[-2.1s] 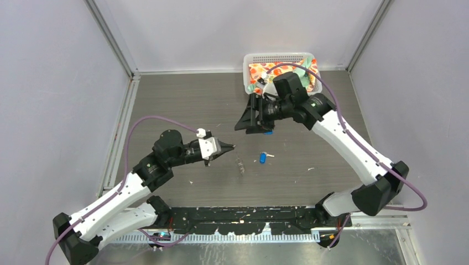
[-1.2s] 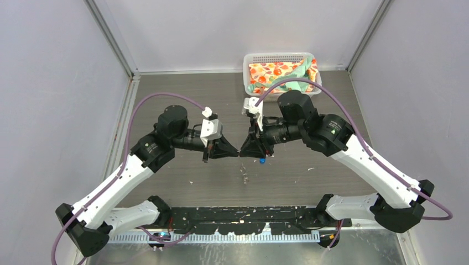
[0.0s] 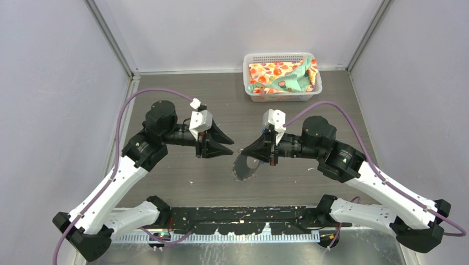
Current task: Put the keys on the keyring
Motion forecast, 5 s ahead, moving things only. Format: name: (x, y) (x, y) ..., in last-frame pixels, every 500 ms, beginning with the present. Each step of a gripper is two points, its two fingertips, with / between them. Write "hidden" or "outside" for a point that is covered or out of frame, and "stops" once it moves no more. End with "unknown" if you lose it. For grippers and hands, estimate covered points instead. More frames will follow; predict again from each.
large metal keyring plate: (246, 165) (237, 163) (232, 165) (232, 160) (241, 161) (240, 161) (237, 161) (234, 163) (234, 164) (237, 165) (239, 162)
robot's right gripper: (242, 151)/(242, 151) (240, 148)/(240, 148) (238, 147)/(238, 147) (241, 142)/(241, 142) (239, 142)/(239, 142) (238, 144)/(238, 143) (241, 149)/(244, 133) (239, 150)/(240, 146) (239, 153)/(240, 143) (237, 149)/(237, 149) (242, 146)/(242, 146)

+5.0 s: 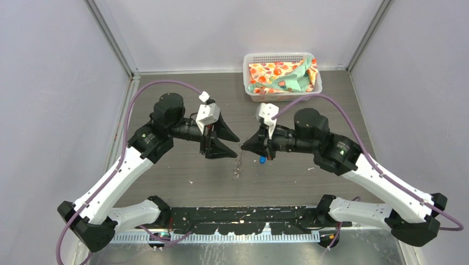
large metal keyring plate: (239, 162) (239, 157) (246, 156) (242, 157) (235, 155) (233, 154) (232, 155) (232, 156) (234, 159) (241, 163) (240, 161)
robot's left gripper: (239, 141)/(237, 154) (236, 138)/(235, 146) (238, 137)/(237, 141) (237, 139)/(236, 143) (236, 144)/(236, 144) (235, 147)/(235, 148) (235, 147)/(235, 148) (235, 148)/(235, 149) (234, 149)/(234, 150) (234, 148)/(234, 153) (236, 143)/(235, 148)
robot's right gripper: (242, 146)/(242, 146) (239, 140)/(239, 140) (237, 136)/(237, 136) (236, 139)/(236, 139) (234, 145)/(235, 139) (238, 143)/(240, 132) (239, 148)/(240, 143) (236, 146)/(236, 143) (234, 148)/(234, 148) (239, 147)/(239, 147) (233, 144)/(233, 144)

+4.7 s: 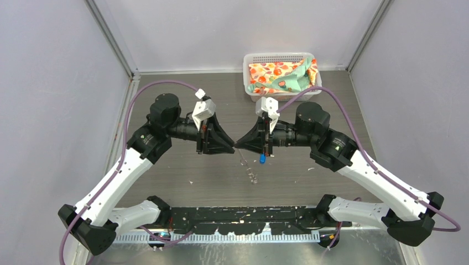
large metal keyring plate: (245, 164) (235, 158) (238, 161) (234, 162) (236, 161) (233, 160) (230, 160) (227, 159) (224, 161) (221, 163) (219, 165)
robot's left gripper: (235, 146)/(235, 150) (235, 145)/(235, 149) (233, 142)/(231, 155) (229, 140)/(227, 149) (233, 145)/(232, 152) (232, 147)/(232, 147) (232, 146)/(232, 147) (224, 157)/(224, 157) (223, 157)/(223, 158) (218, 153)/(218, 153) (214, 155)/(214, 155)
robot's right gripper: (235, 144)/(235, 144) (232, 143)/(232, 143) (234, 145)/(234, 145) (233, 146)/(233, 146) (230, 145)/(230, 145) (229, 145)/(229, 145) (231, 151)/(232, 141) (247, 147)/(250, 136) (251, 139)/(262, 129) (273, 140)/(286, 140) (272, 130)/(279, 132)

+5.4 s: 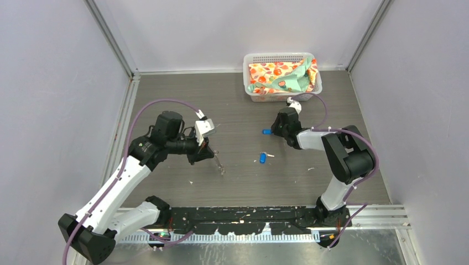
key with blue tag: (268, 132) (265, 125) (247, 138) (252, 146) (247, 161) (238, 168) hidden hidden (239, 162) stops
robot's right gripper: (273, 127)/(275, 128) (266, 127)/(266, 127) (252, 133)/(252, 133) (253, 137)/(253, 137) (245, 157)/(245, 157) (237, 166)/(237, 166) (231, 162)/(235, 153) (238, 164)/(245, 157) (239, 167)/(245, 164) (238, 164)/(241, 163) (239, 165)/(239, 165)

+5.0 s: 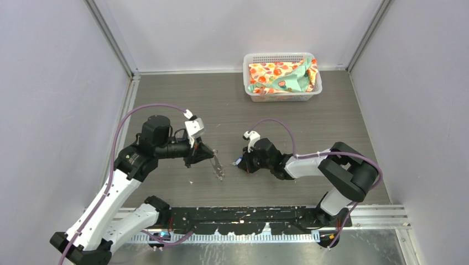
key with blue tag: (237, 162) (236, 161) (234, 161) (233, 160) (233, 160) (233, 160) (233, 160) hidden (228, 160) (234, 159) (241, 162)
robot's right gripper: (239, 165)/(239, 165) (236, 165)/(241, 162) (235, 164)/(236, 164) (239, 159)/(239, 159) (249, 142)/(267, 135) (245, 153)/(264, 150) (231, 163)/(241, 159) (229, 162)/(235, 160) (232, 161)/(232, 161) (236, 157)/(236, 157) (246, 156)/(246, 156)

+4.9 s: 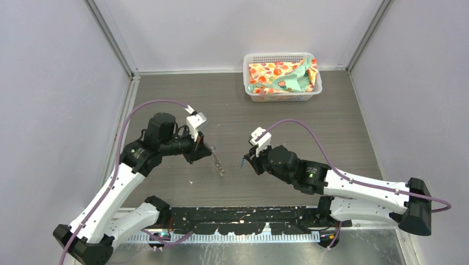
key with blue tag: (243, 162) (232, 160) (221, 159) (216, 157) (214, 156) (213, 155) (213, 156) (214, 157) (216, 157) (218, 158) (221, 157)
robot's right gripper: (246, 156)/(246, 156) (230, 149)/(230, 149) (222, 155)/(222, 155) (215, 153)/(215, 153) (212, 151)/(212, 151) (213, 149)/(213, 149) (214, 148)/(214, 148) (215, 147)/(215, 147) (217, 148)/(217, 148) (221, 151)/(221, 151) (227, 155)/(227, 155)

